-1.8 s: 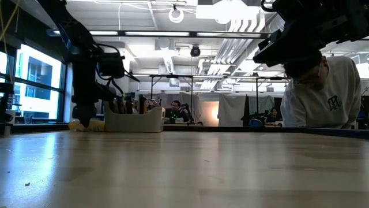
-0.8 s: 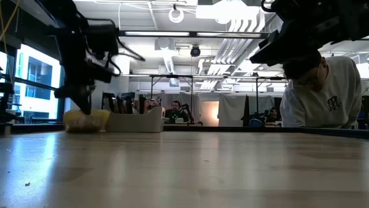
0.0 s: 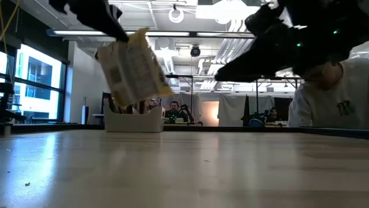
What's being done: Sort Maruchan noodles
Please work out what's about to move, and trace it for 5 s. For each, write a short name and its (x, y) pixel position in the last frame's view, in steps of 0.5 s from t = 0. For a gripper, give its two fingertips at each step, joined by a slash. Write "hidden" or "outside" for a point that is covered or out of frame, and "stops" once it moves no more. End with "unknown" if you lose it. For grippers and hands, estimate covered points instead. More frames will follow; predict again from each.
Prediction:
yellow Maruchan ramen packet: (134, 68) (134, 50) (136, 40) (134, 36) (141, 67) (155, 94) (172, 120) (179, 131) (186, 131) (192, 132) (192, 131)
robot's left gripper: (128, 42)/(128, 42) (138, 16)/(138, 16) (140, 6)/(140, 6) (139, 3)/(139, 3) (136, 15)/(135, 13) (131, 16)/(127, 4) (144, 65)/(142, 60) (156, 98)/(158, 96) (164, 132)/(171, 128) (174, 128)/(178, 124) (179, 124)/(179, 124)
robot's right gripper: (219, 72)/(216, 77) (165, 65)/(169, 72) (142, 72)/(150, 80) (141, 65)/(143, 68) (152, 65)/(153, 67) (178, 69)/(178, 70) (197, 84)/(197, 84) (219, 107)/(219, 107) (219, 94)/(219, 94) (223, 101)/(223, 101) (227, 115)/(234, 123)

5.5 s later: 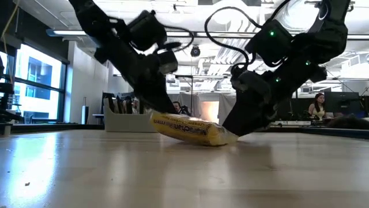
yellow Maruchan ramen packet: (193, 129) (182, 117) (180, 122) (176, 133) (178, 133) (181, 133) (181, 126) (177, 125) (174, 135) (174, 134) (176, 130)
robot's left gripper: (177, 117)/(177, 117) (177, 87)/(177, 87) (182, 78)/(182, 78) (171, 84)/(171, 83) (165, 127)/(170, 121) (174, 126)/(175, 125) (179, 103)/(179, 103) (181, 83)/(181, 83) (170, 102)/(171, 99) (175, 127)/(178, 116) (177, 133)/(177, 128)
robot's right gripper: (222, 130)/(227, 138) (215, 116)/(217, 126) (214, 117)/(213, 125) (203, 113)/(200, 124) (203, 110)/(200, 122) (204, 109)/(200, 121) (221, 107)/(218, 121) (206, 118)/(205, 133) (204, 118)/(201, 135) stops

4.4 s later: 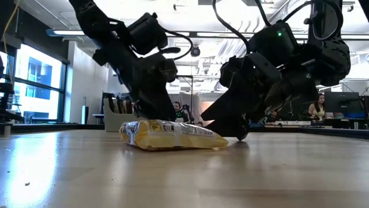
yellow Maruchan ramen packet: (174, 135) (176, 131) (178, 127) (182, 119) (186, 108) (183, 101) (180, 95) (178, 88) (182, 94) (181, 94) (178, 94)
robot's left gripper: (171, 127)/(175, 119) (175, 135)/(177, 128) (178, 124)/(178, 124) (186, 85)/(186, 85) (187, 76)/(187, 76) (188, 75)/(188, 75) (177, 50)/(177, 43) (167, 42)/(162, 30) (166, 62)/(162, 50) (175, 82)/(171, 75) (173, 78)/(171, 76)
robot's right gripper: (204, 118)/(201, 134) (204, 118)/(201, 134) (221, 109)/(217, 125) (211, 97)/(210, 117) (198, 96)/(201, 111) (201, 99)/(201, 104) (208, 81)/(207, 86) (191, 69)/(191, 71) (188, 69)/(188, 72) stops

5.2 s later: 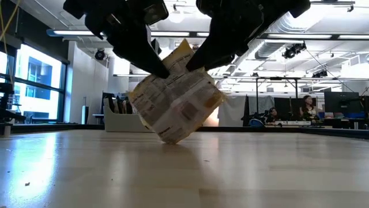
yellow Maruchan ramen packet: (176, 94) (109, 64) (3, 28) hidden hidden hidden hidden hidden hidden hidden hidden
robot's left gripper: (169, 78)/(168, 77) (110, 45)/(107, 43) outside outside outside outside outside outside (33, 31)/(33, 31) outside outside
robot's right gripper: (188, 68)/(188, 72) (208, 48)/(208, 51) (208, 62)/(208, 62) (207, 62)/(207, 62) (206, 61)/(206, 61) (206, 61)/(206, 61) (204, 57)/(204, 58) (203, 56)/(203, 57) (215, 43)/(214, 44) (223, 40)/(223, 41) (223, 41)/(223, 42)

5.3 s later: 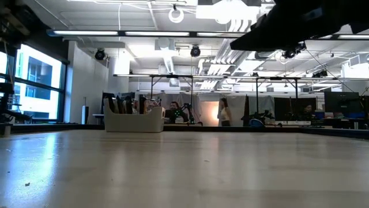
robot's left gripper: outside (88, 33)/(88, 33) (110, 52)/(110, 52) (110, 34)/(110, 34) (105, 39)/(105, 39) (100, 51)/(100, 51) (99, 50)/(99, 50) (102, 63)/(102, 63) stops
robot's right gripper: (230, 45)/(230, 45) (239, 34)/(239, 34) (266, 47)/(266, 47) (283, 51)/(283, 51) (285, 52)/(285, 52) (286, 52)/(286, 52) (284, 53)/(284, 53) (279, 62)/(279, 62) stops

